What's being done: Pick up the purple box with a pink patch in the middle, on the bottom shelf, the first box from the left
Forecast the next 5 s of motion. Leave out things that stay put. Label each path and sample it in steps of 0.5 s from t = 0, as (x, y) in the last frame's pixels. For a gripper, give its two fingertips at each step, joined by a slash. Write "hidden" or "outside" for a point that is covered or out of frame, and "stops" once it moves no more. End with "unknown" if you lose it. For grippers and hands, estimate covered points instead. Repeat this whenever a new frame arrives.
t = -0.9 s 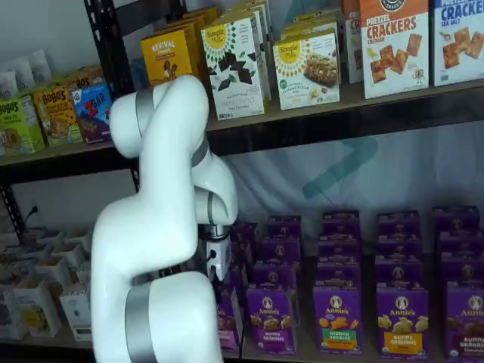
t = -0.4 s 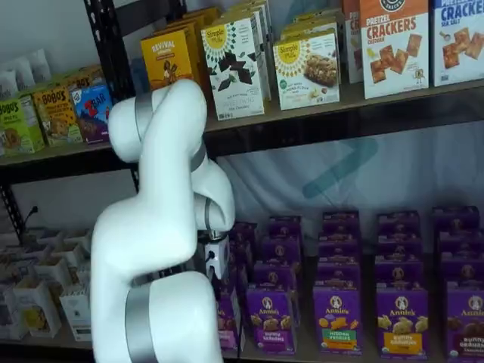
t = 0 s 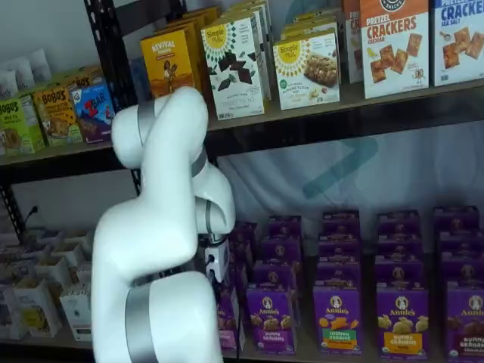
gripper: (216, 300)/(225, 278) (220, 305)/(228, 284) (220, 312)/(227, 290) (221, 313)/(228, 293) (222, 313)/(227, 298) (222, 314)/(227, 298) (222, 313)/(227, 298) (223, 312)/(227, 301) (223, 312)/(226, 303) stops

